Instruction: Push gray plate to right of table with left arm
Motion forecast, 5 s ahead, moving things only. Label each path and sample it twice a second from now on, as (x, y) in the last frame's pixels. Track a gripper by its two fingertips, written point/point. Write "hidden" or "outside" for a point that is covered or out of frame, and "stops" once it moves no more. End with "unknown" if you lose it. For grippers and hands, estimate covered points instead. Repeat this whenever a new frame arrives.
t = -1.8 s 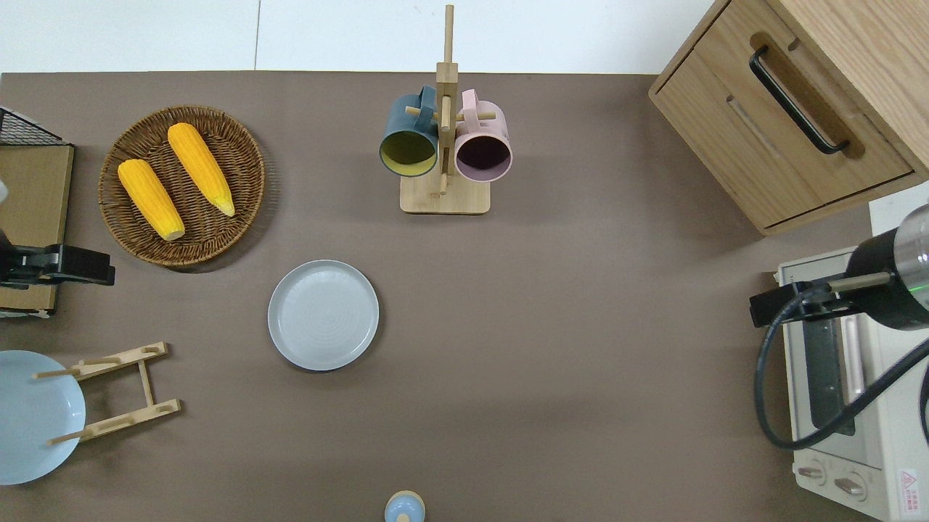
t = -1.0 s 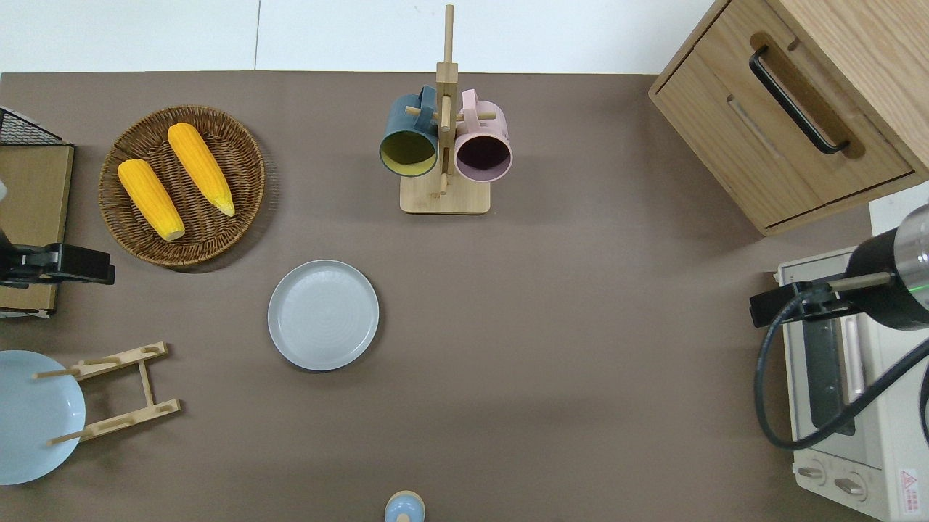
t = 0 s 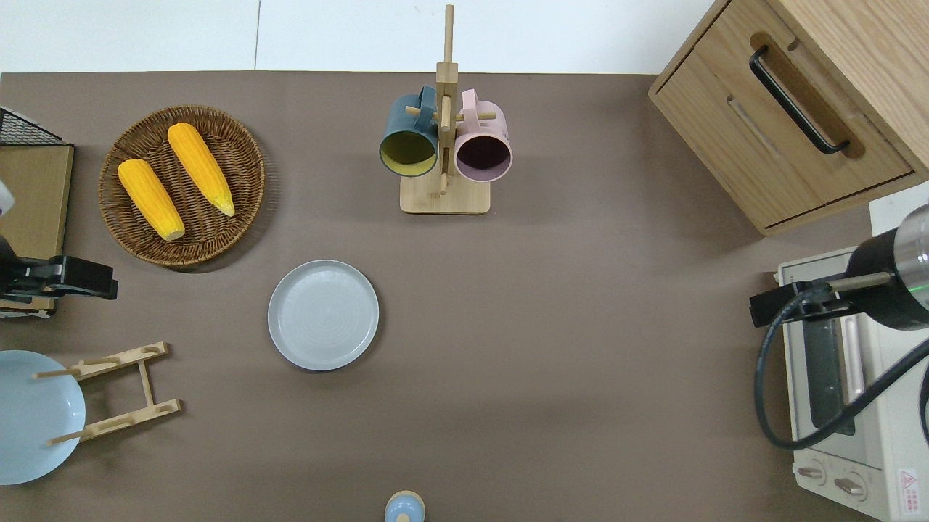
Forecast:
robot's left gripper: (113, 293)/(34, 297) (121, 326)/(42, 331) (174, 343)/(104, 346) (240, 346)/(177, 350) (276, 347)/(220, 352) (294, 340)/(242, 346) (299, 338)/(248, 344) (299, 336)/(250, 343) (292, 337)/(260, 342) (283, 337)/(273, 339) (278, 334)/(277, 334)

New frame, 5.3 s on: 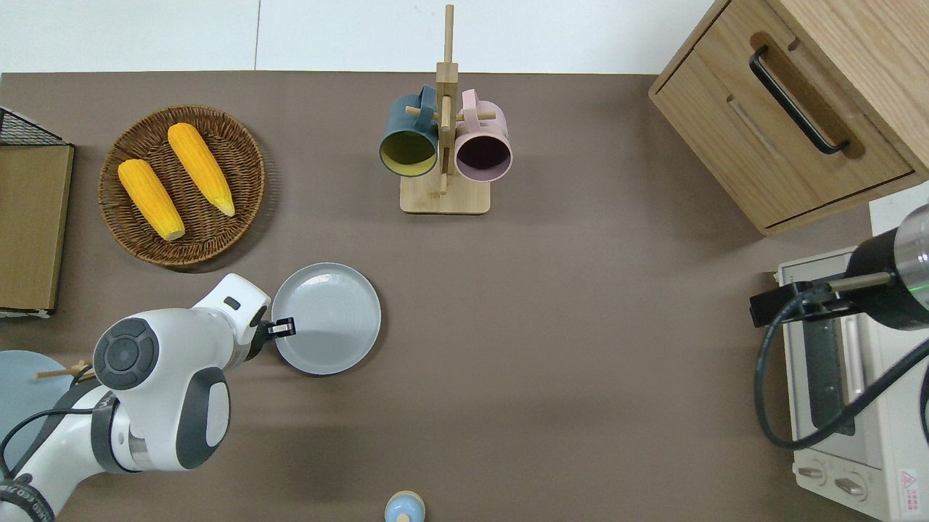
gray plate: (327, 319) (352, 320) (377, 320) (414, 320) (493, 319) (538, 314) (568, 314) (579, 309) stops
robot's left gripper: (279, 333)/(278, 333) (307, 333)/(306, 333) (346, 335)/(345, 335) (401, 338)/(400, 339) (452, 338)/(451, 339) (495, 333)/(494, 333) (523, 336)/(522, 336) (532, 330)/(531, 331) (537, 328)/(520, 336) (551, 313)/(506, 335) (541, 313)/(493, 332)

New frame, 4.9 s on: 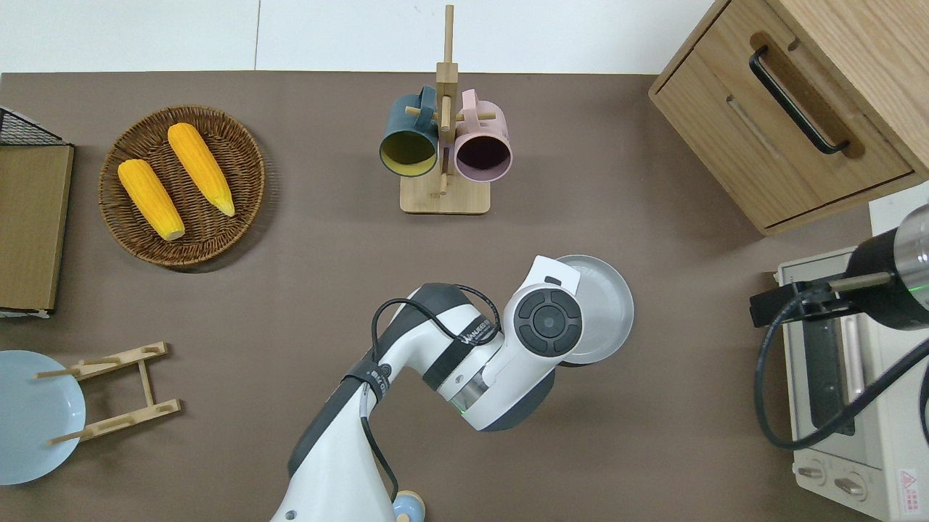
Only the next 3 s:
robot's left gripper: (547, 316)/(500, 336) (517, 302)/(466, 319) (462, 297)/(406, 311) (366, 291)/(303, 299) (233, 297)/(165, 296) (149, 290)/(76, 286) (117, 288)/(42, 279)

